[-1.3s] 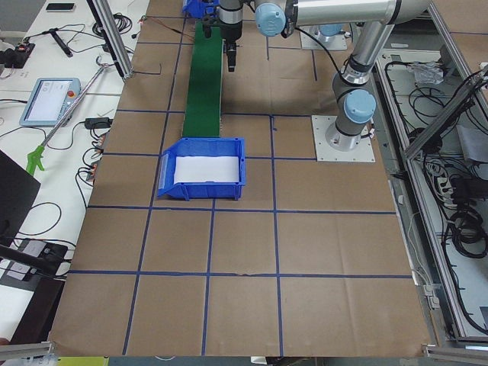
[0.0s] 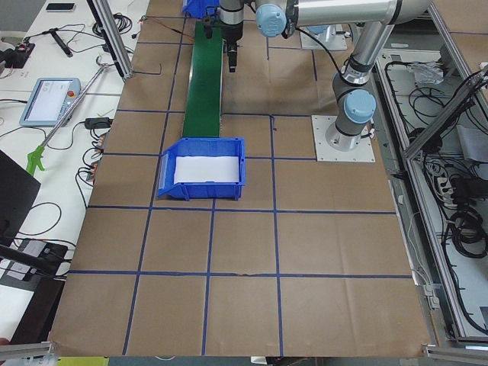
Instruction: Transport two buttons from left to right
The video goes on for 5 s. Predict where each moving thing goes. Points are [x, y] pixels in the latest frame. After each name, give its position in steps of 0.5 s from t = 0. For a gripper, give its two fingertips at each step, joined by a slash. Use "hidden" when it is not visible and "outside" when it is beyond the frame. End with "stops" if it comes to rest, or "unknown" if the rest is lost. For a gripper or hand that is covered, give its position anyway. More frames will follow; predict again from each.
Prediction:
robot's right gripper: outside outside [207, 3]/outside [206, 3]/outside outside outside outside outside outside stops

